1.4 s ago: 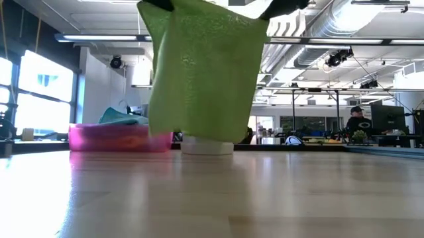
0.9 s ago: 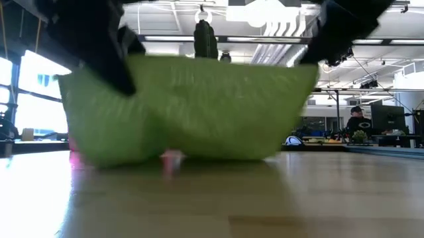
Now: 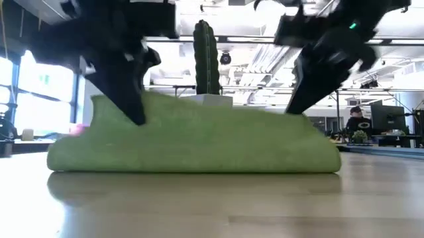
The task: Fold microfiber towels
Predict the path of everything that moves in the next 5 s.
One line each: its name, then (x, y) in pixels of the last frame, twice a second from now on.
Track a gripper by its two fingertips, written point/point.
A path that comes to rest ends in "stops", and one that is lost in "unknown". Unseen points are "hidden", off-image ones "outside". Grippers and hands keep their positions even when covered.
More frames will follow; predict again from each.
green microfiber towel: (195, 138) (191, 144) (186, 150) (184, 155) (184, 156) (186, 158) (197, 159) (208, 161) (210, 161) (234, 162) (299, 154)
robot's left gripper: (138, 117)/(138, 117) (138, 147)/(138, 147) (139, 147)/(139, 147) (140, 144)/(139, 148) (124, 128)/(120, 138) (125, 142)/(117, 147) (119, 167)/(117, 169) (123, 171)/(121, 172) (132, 167)/(130, 168) (136, 165)/(134, 165) (148, 92)/(146, 89)
robot's right gripper: (286, 117)/(286, 117) (267, 135)/(267, 135) (261, 138)/(262, 137) (255, 131)/(258, 129) (255, 144)/(257, 143) (290, 127)/(292, 127) (289, 136)/(293, 141) (293, 145)/(307, 155) (279, 157)/(291, 168) (294, 170)/(295, 170) (349, 149)/(349, 149)

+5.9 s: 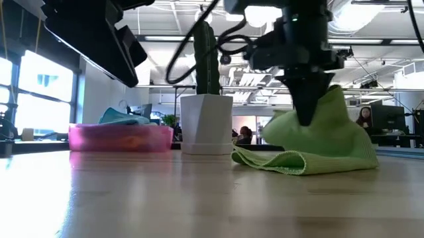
green microfiber towel: (315, 141) (302, 147) (297, 152) (297, 153) (297, 153) (297, 153) (298, 153) (299, 154) (301, 155) (302, 155) (254, 152)
robot's left gripper: (132, 76)/(129, 72) (123, 79)/(119, 76) (133, 80)/(130, 78) (168, 71)/(167, 66) (189, 77)/(198, 63) (198, 95)/(211, 79) (203, 133)/(219, 119) (219, 144)/(236, 130) (235, 159)/(261, 135) (252, 175)/(274, 161) (204, 159)/(205, 159)
robot's right gripper: (307, 126)/(307, 126) (288, 137)/(290, 136) (292, 107)/(296, 103) (320, 67)/(320, 68) (339, 71)/(333, 82) (352, 65)/(341, 75) (353, 73)/(343, 83) (354, 77)/(344, 88) (354, 79)/(345, 89) (355, 82)/(346, 92) (356, 86)/(347, 95)

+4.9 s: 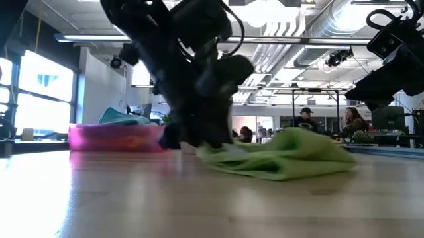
green microfiber towel: (281, 156) (148, 134) (144, 123) (140, 112) (137, 105) (135, 107) (127, 110) (126, 117) stops
robot's left gripper: (229, 167)/(230, 166) (140, 117)/(140, 118) (136, 104)/(136, 104) (132, 95)/(132, 95) (133, 90)/(133, 90) (123, 92)/(123, 92) (117, 97)/(117, 98) (116, 84)/(116, 92) (125, 84)/(128, 87) (101, 58)/(104, 58) (90, 44)/(88, 33)
robot's right gripper: (356, 86)/(347, 95) (358, 92)/(348, 100) (360, 100)/(351, 107) (361, 101)/(351, 108) (362, 103)/(352, 110) stops

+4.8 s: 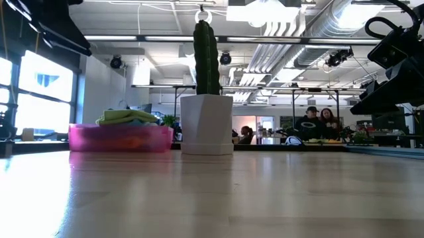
robot's left gripper: (88, 50)/(87, 43) (96, 28)/(91, 14) (79, 28)/(62, 9) (79, 23)/(61, 3) (84, 27)/(69, 15) (100, 46)/(96, 40) (105, 60)/(109, 57) (97, 68)/(105, 67) (94, 69)/(103, 69) stops
robot's right gripper: (362, 104)/(352, 111) (362, 104)/(352, 111) (362, 104)/(353, 111) (362, 105)/(353, 111) (362, 104)/(353, 111) (362, 105)/(353, 111) (362, 104)/(353, 111) (362, 104)/(353, 111) (361, 95)/(351, 103) (336, 70)/(331, 80) (318, 86)/(320, 93)

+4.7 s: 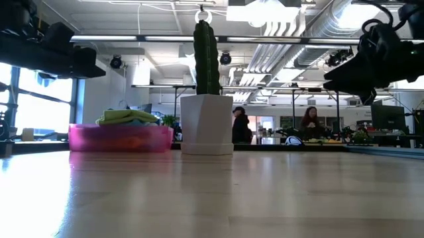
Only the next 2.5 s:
robot's right gripper: (324, 78)/(323, 86) (317, 89)/(321, 95) stops

